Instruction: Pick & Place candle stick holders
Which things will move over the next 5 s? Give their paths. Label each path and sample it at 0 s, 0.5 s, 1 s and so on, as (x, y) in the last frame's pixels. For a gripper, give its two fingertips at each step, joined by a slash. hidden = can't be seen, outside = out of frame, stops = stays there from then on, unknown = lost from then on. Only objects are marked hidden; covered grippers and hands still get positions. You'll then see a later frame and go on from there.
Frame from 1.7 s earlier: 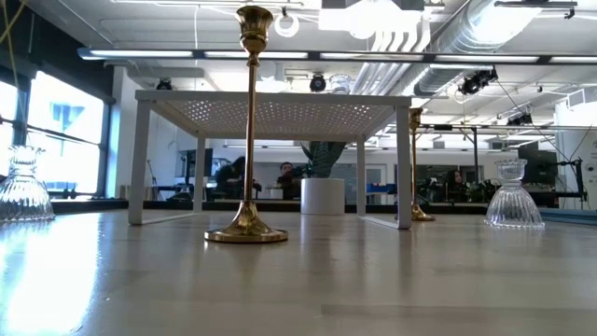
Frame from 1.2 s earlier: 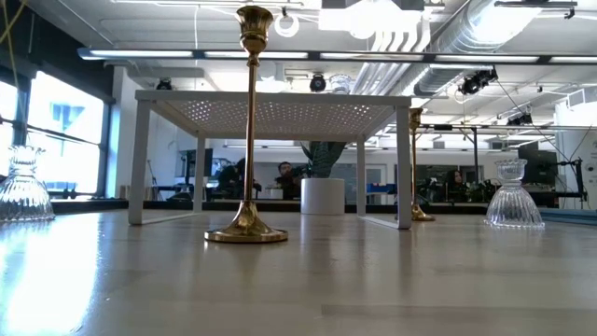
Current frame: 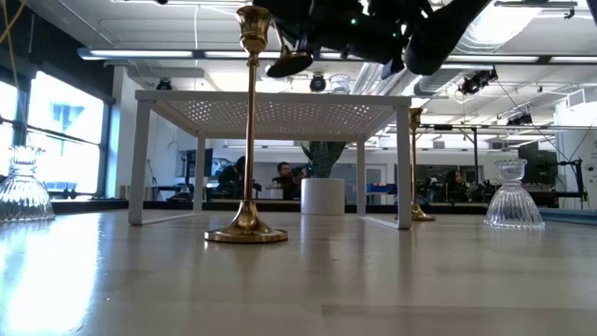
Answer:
brass candlestick: (278, 34) (278, 41) (278, 49) (278, 57) (278, 57) (278, 56) (277, 54) (277, 54) (276, 55) (275, 57) (263, 53)
robot's left gripper: (165, 3)/outside (171, 2)/outside outside outside (246, 4)/outside (249, 7)/outside (258, 18)/(260, 7) (262, 23)/(264, 13) (263, 17)/(264, 16) (263, 19)/(263, 19) (256, 21)/(256, 20)
robot's right gripper: (255, 0)/(255, 0) (252, 30)/(252, 31) (252, 26)/(252, 26) (253, 32)/(253, 33) (252, 31)/(253, 31) (252, 25)/(252, 25) (251, 22)/(251, 22) (251, 22)/(251, 22) (250, 25)/(250, 25) (249, 27)/(249, 32) (253, 27)/(253, 44)

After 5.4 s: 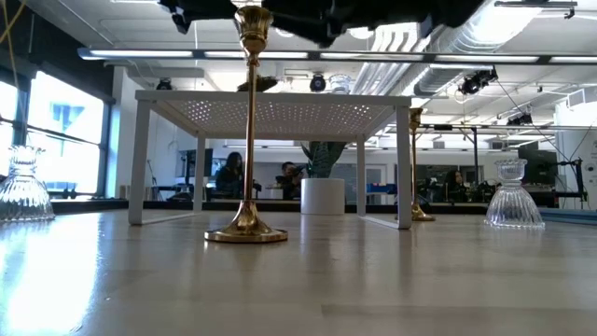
brass candlestick: (249, 46) (224, 39) (222, 55) (228, 69) (228, 66) stops
robot's left gripper: (236, 13)/(236, 13) (219, 5)/(219, 5) (221, 52)/(222, 52) (229, 65)/(229, 65) (229, 65)/(230, 62) (229, 64)/(230, 61) (229, 63)/(230, 59) (226, 70)/(231, 59) (201, 48)/(204, 32) (175, 45)/(176, 22) (129, 50)/(127, 24)
robot's right gripper: (263, 5)/(266, 18) outside outside outside outside outside outside outside outside outside outside

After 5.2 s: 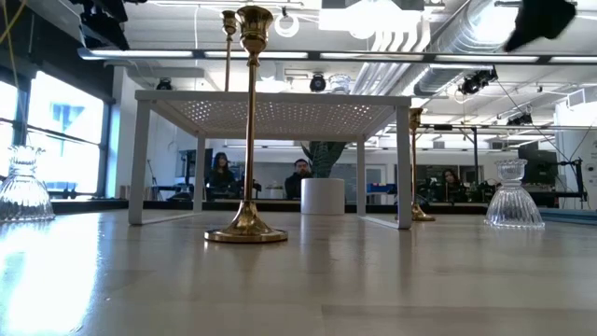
ribbed glass candle holder: (513, 195) (513, 195) (513, 195) (513, 195) (515, 195) (518, 195) (518, 195) (519, 194) (520, 150) (454, 69) (408, 57)
robot's left gripper: (126, 46)/(125, 20) (136, 54)/(137, 30) (131, 67)/(131, 44) (122, 67)/(120, 45) (110, 70)/(110, 47) (110, 70)/(110, 48) (108, 77)/(109, 58) (107, 73)/(108, 54) (98, 54)/(95, 30) (134, 17)/outside outside
robot's right gripper: (518, 25)/(505, 48) (508, 97)/(527, 102) (504, 132)/(523, 132) (514, 139)/(531, 137) (502, 159)/(518, 156) (503, 178)/(517, 175) (515, 181)/(517, 180) (512, 177)/(513, 177) (518, 127)/(519, 127) (460, 35)/(461, 36) (392, 15)/(393, 16)

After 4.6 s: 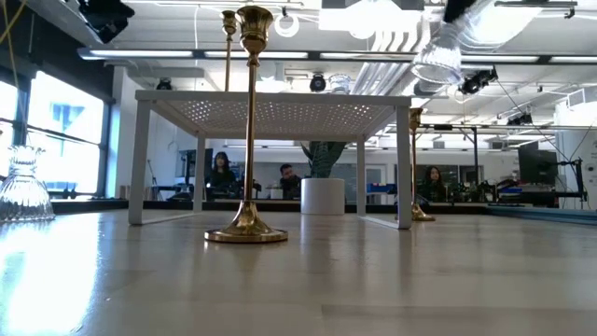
ribbed glass candle holder: (441, 52) (400, 58) (358, 64) (355, 75) (352, 81) (351, 82) (348, 82) stops
robot's left gripper: (132, 11)/outside outside outside outside outside (118, 1)/outside (114, 4)/outside (108, 8)/outside (107, 9)/outside (106, 10)/outside (96, 15)/outside
robot's right gripper: (450, 25)/(451, 26) (385, 22)/(385, 23) (367, 39)/(367, 40) (358, 56)/(358, 56) (354, 62)/(355, 63) (353, 62)/(354, 63) (345, 60)/(347, 62) (343, 60)/(348, 63) (343, 55)/(348, 61) (355, 17)/(359, 27) outside

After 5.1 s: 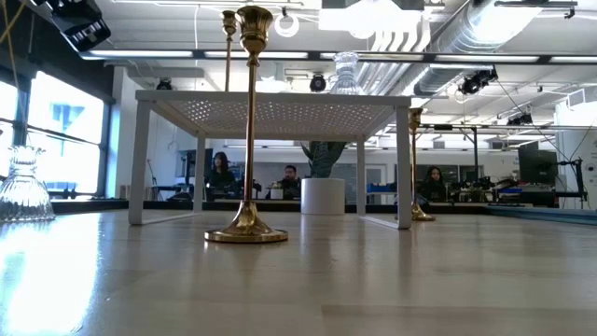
robot's right gripper: outside/(472, 3) (448, 105)/(460, 108) (442, 133)/(456, 136) (440, 149)/(453, 151) (425, 147)/(436, 149) (416, 144)/(424, 147) (413, 146)/(422, 148) (395, 144)/(403, 146) (391, 149)/(400, 151) (395, 156)/(403, 158) (402, 160)/(402, 160)

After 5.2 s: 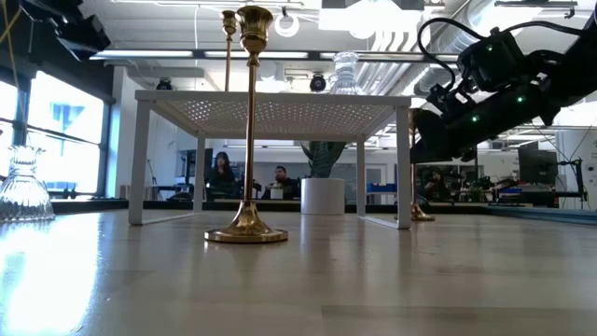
brass candlestick: (414, 166) (420, 130) (438, 49) (444, 2) hidden hidden hidden hidden hidden hidden hidden
robot's left gripper: (105, 46)/(83, 18) outside outside outside outside outside outside outside outside outside outside
robot's right gripper: (401, 160)/(401, 160) (407, 125)/(408, 125) (435, 39)/(435, 39) outside outside outside outside outside outside outside outside

